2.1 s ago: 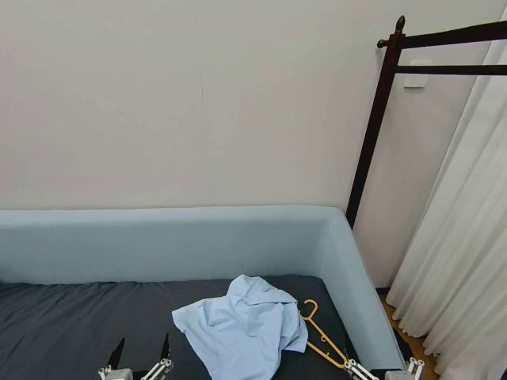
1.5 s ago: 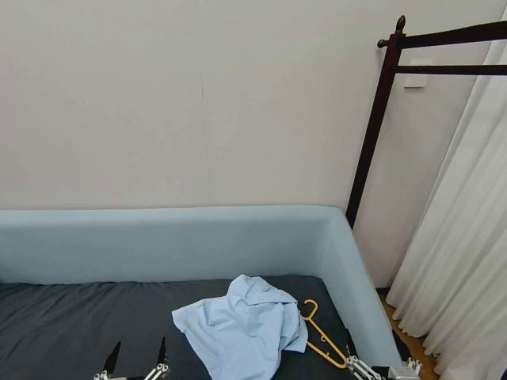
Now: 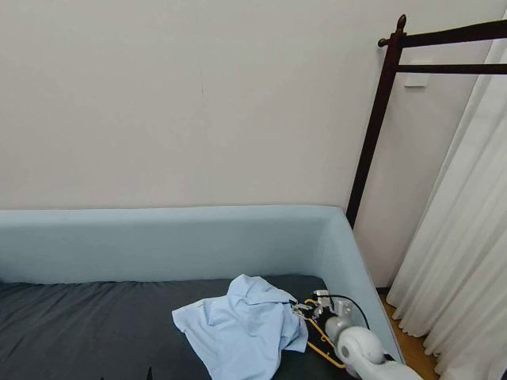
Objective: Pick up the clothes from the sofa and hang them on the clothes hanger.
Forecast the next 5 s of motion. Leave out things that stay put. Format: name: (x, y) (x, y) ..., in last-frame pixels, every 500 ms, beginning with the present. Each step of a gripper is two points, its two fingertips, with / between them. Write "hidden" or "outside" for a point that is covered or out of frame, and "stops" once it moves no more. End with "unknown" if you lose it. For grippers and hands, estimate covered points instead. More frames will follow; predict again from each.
light blue shirt: (242, 329) (242, 329) (242, 329) (242, 326) (241, 321) (259, 252) (208, 232) (216, 282) (225, 332) (224, 342) (224, 343)
robot's left gripper: outside/(148, 372) outside/(146, 370) (98, 378)/(143, 368) (99, 378)/(143, 366) (99, 375)/(143, 362) (96, 367)/(138, 351) (82, 371)/(125, 351) (89, 376)/(131, 356) (102, 372)/(142, 354) stops
robot's right gripper: (316, 302)/(293, 301) (309, 310)/(287, 309) (306, 317)/(292, 316) (296, 319)/(294, 319) (281, 279)/(281, 279) (252, 186)/(252, 186) (211, 159)/(211, 159) (260, 276)/(260, 276) (284, 361)/(284, 361) (287, 351)/(279, 366) (312, 309)/(288, 313)

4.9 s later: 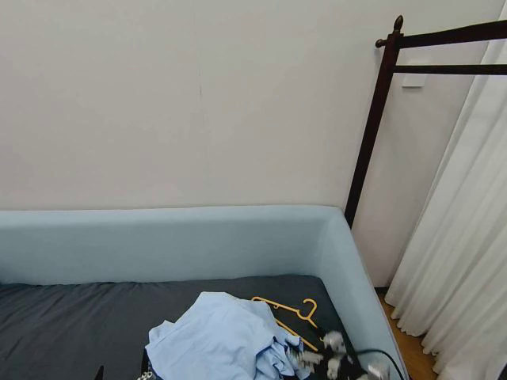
light blue shirt: (224, 343) (224, 343) (222, 343) (218, 343) (219, 342) (223, 340) (226, 309) (227, 259) (236, 271) (251, 326) (256, 338)
robot's left gripper: (104, 370)/(143, 353) (102, 375)/(142, 359) outside/(141, 363) outside/(141, 365) outside/(141, 364) outside/(141, 364) (102, 376)/(142, 358) (99, 376)/(139, 357) outside/(138, 363) (106, 378)/(146, 360) (107, 378)/(146, 361)
robot's right gripper: (308, 329)/(288, 343) (288, 304)/(266, 306) (288, 324)/(265, 328) (283, 343)/(260, 351) (279, 345)/(267, 349) (273, 338)/(273, 338) (273, 252)/(273, 252) (233, 184)/(233, 184) (282, 317)/(282, 317) (309, 335)/(309, 335) (313, 321)/(309, 328)

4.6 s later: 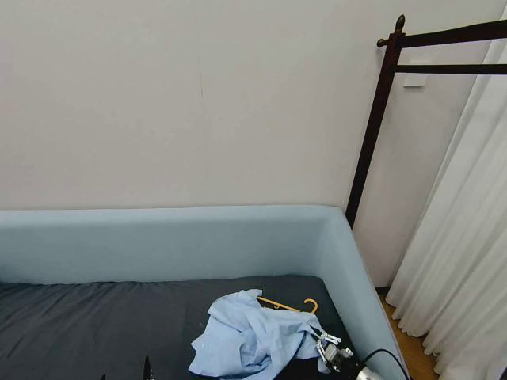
light blue shirt: (253, 336) (256, 338) (259, 339) (261, 340) (261, 340) (261, 340) (259, 338) (256, 333) (263, 334) (264, 340) (262, 345)
robot's left gripper: (106, 378)/(145, 361) (107, 377)/(146, 360) (104, 376)/(144, 360) outside/(140, 366) outside/(142, 367) (114, 375)/(153, 370) (111, 378)/(150, 371) (122, 335)/(158, 341) (148, 278)/(173, 303) (145, 299)/(170, 321) (141, 308)/(169, 327)
robot's right gripper: (309, 326)/(309, 326) (315, 319)/(308, 328) (310, 316)/(288, 335) (289, 364)/(262, 378) (288, 374)/outside (281, 373)/(270, 378) (279, 371)/(279, 371) (282, 322)/(282, 322) (285, 292)/(285, 292) (279, 354)/(279, 354) outside

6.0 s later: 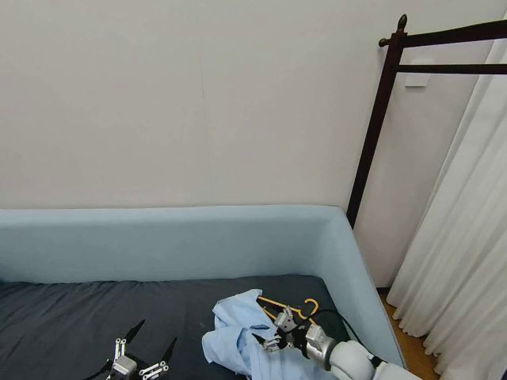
light blue shirt: (262, 346) (262, 346) (262, 346) (262, 345) (262, 338) (255, 316) (245, 282) (252, 280) (253, 282) (257, 285) (260, 286)
robot's left gripper: (144, 324)/(174, 340) (143, 328)/(173, 343) (142, 329)/(172, 344) (142, 330)/(171, 345) (141, 329)/(171, 342) (130, 312)/(162, 318) (131, 280)/(161, 284) (165, 270)/(179, 290) (191, 273)/(198, 292) (207, 280)/(213, 301) (220, 283)/(225, 297)
robot's right gripper: (270, 308)/(254, 332) (264, 318)/(250, 342) (259, 325)/(252, 337) (258, 331)/(258, 331) (263, 305)/(263, 305) (260, 261)/(260, 261) (247, 201)/(247, 201) (248, 201)/(248, 201) (255, 202)/(255, 202) (261, 204)/(261, 204) (265, 206)/(265, 206)

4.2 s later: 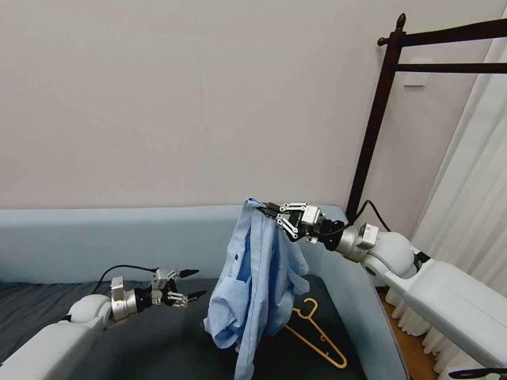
light blue shirt: (255, 284) (258, 285) (262, 287) (265, 291) (263, 290) (249, 252) (238, 224) (234, 226) (226, 244) (220, 284) (222, 300)
robot's left gripper: (198, 274)/(205, 292) (214, 280)/(220, 299) (225, 289)/(228, 298) (225, 289)/(225, 289) (209, 266)/(209, 267) (192, 194)/(192, 194) (183, 156)/(183, 156) (163, 159)/(163, 159) (141, 150)/(142, 151) (159, 189)/(159, 189) (167, 236)/(168, 236)
robot's right gripper: (259, 205)/(259, 205) (262, 206)/(262, 206) (265, 209)/(265, 209) (269, 216)/(268, 217) (287, 228)/(287, 228) (296, 172)/(296, 172) (297, 141)/(297, 142) (294, 152)/(294, 152) (291, 141)/(291, 141) (286, 186)/(286, 186) (269, 249)/(269, 249)

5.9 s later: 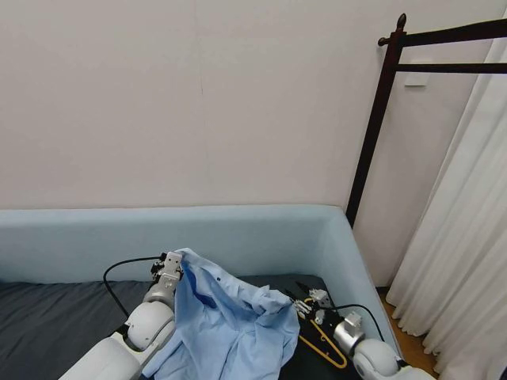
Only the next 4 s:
light blue shirt: (226, 329) (223, 332) (223, 333) (224, 334) (224, 334) (224, 333) (223, 330) (220, 328) (215, 328)
orange plastic clothes hanger: (303, 328) (303, 328) (303, 328) (304, 328) (305, 326) (307, 312) (307, 272) (291, 280) (256, 300)
robot's left gripper: (173, 254)/(173, 254) (173, 260)/(173, 260) (172, 263)/(172, 263) (174, 265)/(174, 265) (174, 264)/(174, 264) (175, 263)/(175, 263) (173, 261)/(173, 261) (173, 250)/(173, 250) (179, 252)/(179, 252)
robot's right gripper: (298, 283)/(288, 290) (325, 303)/(305, 314) (331, 320)/(313, 332) (330, 329)/(319, 335) (326, 333)/(323, 335) (325, 316)/(324, 316) (335, 274)/(334, 274) (331, 281)/(330, 282) (283, 313)/(283, 314)

